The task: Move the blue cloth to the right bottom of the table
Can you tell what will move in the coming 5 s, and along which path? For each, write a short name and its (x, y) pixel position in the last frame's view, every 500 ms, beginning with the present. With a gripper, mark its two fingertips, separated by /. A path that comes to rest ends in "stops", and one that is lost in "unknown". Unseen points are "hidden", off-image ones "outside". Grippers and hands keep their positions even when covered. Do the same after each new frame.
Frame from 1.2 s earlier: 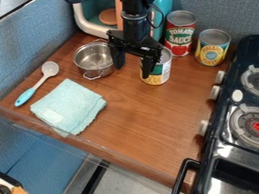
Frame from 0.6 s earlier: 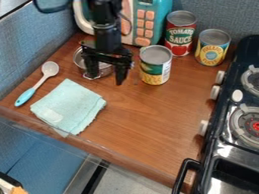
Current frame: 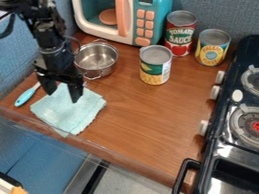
light blue cloth: (68, 107) (68, 107) (71, 109) (82, 112) (93, 116) (102, 119) (102, 119) (109, 122) (139, 132) (162, 138) (161, 138)
black robot gripper: (50, 95)/(75, 102) (53, 104)/(77, 111) (56, 107)/(81, 113) (79, 108)/(106, 114) (102, 109)/(131, 116) (117, 110)/(147, 118) (97, 115)/(125, 122) (88, 119)/(114, 127) (117, 127)/(146, 136) (139, 128)/(171, 137) (133, 111)/(168, 117)

